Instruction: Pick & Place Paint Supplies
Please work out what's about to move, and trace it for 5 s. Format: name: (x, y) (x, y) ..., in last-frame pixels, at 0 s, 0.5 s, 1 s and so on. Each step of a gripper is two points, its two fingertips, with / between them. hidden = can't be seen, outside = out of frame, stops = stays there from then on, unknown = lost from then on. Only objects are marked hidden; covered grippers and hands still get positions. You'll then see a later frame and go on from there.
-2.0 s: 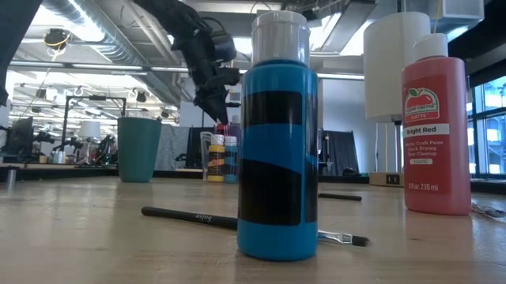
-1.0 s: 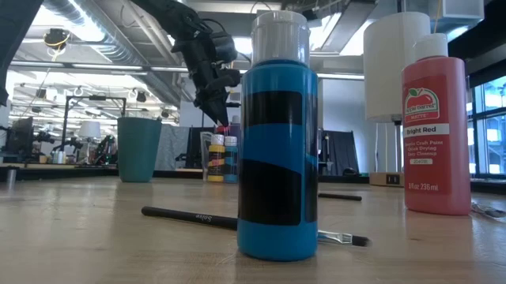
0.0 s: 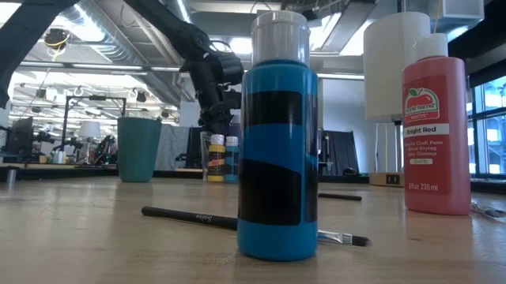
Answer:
robot's left gripper: (225, 149)/(228, 148) (224, 150)/(227, 149) (225, 150)/(229, 148) (222, 151)/(227, 149) (221, 139)/(226, 139) (219, 121)/(224, 119) (222, 102)/(229, 98) (228, 96)/(232, 95) (232, 97)/(234, 98) (230, 118)/(234, 120) (231, 119)/(236, 121)

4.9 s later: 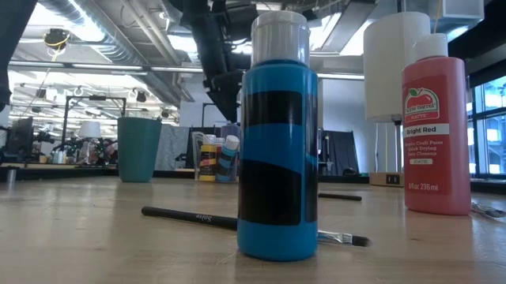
robot's left gripper: (230, 119)/(235, 121) (232, 119)/(234, 122) (234, 132)/(235, 136) (233, 132)/(234, 137) (235, 132)/(237, 136) (234, 132)/(239, 136) (234, 132)/(240, 135) (231, 131)/(237, 136) (226, 131)/(232, 136) (221, 131)/(227, 137) (221, 128)/(227, 135)

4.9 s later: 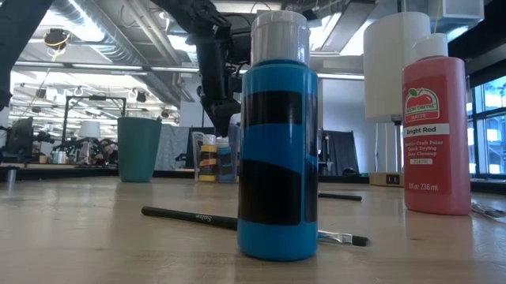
robot's left gripper: (220, 128)/(225, 136) (222, 127)/(228, 134) (226, 90)/(230, 97) (244, 77)/(236, 71) (265, 128)/(253, 127) (276, 160)/(265, 163) (271, 191)/(258, 196) (264, 197)/(257, 201) (255, 202)/(254, 202) stops

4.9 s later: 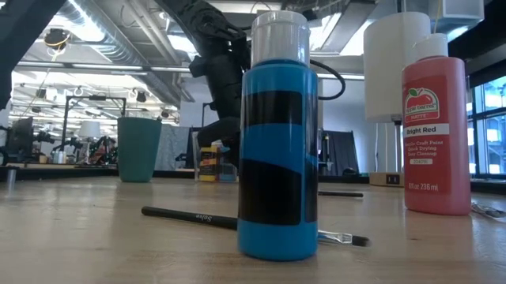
black paintbrush: (308, 192) (309, 192) (307, 185) (286, 158) (250, 118) (211, 75) (197, 42) (156, 48) (141, 54) (123, 54) (127, 64)
robot's left gripper: (256, 201)/(256, 202) (264, 188)/(264, 188) (265, 183)/(265, 183) (261, 155)/(261, 155) (221, 106)/(221, 106) (194, 63)/(193, 63) (188, 30)/(188, 30) (137, 43)/(137, 43) (117, 48)/(117, 48) (100, 44)/(100, 44) (104, 48)/(104, 48)

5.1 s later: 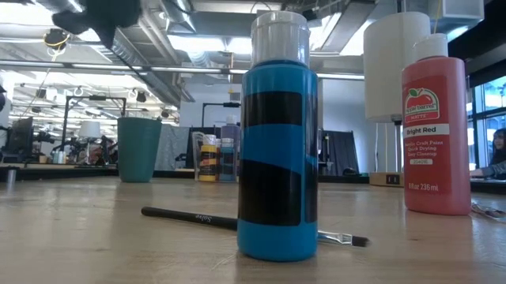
black paintbrush: (129, 66) (151, 64) (142, 60) (121, 58) (100, 56) (106, 61) (120, 68) (129, 78) (129, 84) (124, 90) (124, 90)
robot's left gripper: (112, 50)/(112, 50) (136, 44)/(136, 44) (137, 40)/(137, 40) (136, 35)/(135, 35) (90, 47)/(90, 47) (89, 45)/(89, 45) (113, 50)/(113, 50) (125, 63)/(125, 63) (122, 72)/(122, 72) (118, 75)/(118, 75) (117, 75)/(117, 75)

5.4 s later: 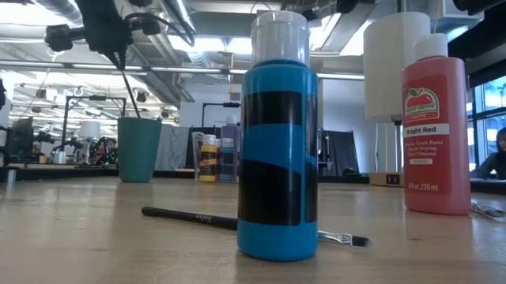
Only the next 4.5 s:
robot's left gripper: (123, 69)/(121, 70) (135, 64)/(124, 67) (144, 58)/(135, 65) (149, 51)/(147, 58) (177, 18)/(180, 14) (198, 24)/(198, 18) outside outside outside outside
robot's right gripper: outside outside outside outside outside outside/(320, 6) (359, 12)/(353, 26) (372, 17)/(360, 35) outside/(394, 18) (405, 5)/(375, 35)

